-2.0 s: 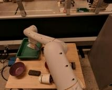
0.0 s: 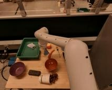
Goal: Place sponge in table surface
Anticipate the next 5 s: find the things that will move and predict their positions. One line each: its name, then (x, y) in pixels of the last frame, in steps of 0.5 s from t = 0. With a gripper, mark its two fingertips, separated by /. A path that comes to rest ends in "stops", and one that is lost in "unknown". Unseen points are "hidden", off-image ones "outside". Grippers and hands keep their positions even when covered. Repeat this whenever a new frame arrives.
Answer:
blue and yellow sponge: (46, 52) (48, 53) (50, 53) (52, 54) (54, 55) (56, 55) (58, 56) (59, 56) (61, 56) (62, 56) (62, 56)
robot's right gripper: (45, 51)/(44, 52) (48, 53)/(48, 54) (51, 55)/(50, 56) (54, 55)/(54, 56) (55, 56)/(55, 57) (56, 56)/(55, 57) (57, 56)/(56, 57) (58, 56)/(57, 57) (59, 56)/(59, 57) (60, 56)/(60, 56) (61, 54)/(59, 59)

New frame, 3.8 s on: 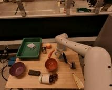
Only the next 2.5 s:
robot's right gripper: (59, 56)/(58, 57) (60, 56)/(59, 56) (61, 55)/(60, 58) (61, 53)/(58, 60) stops

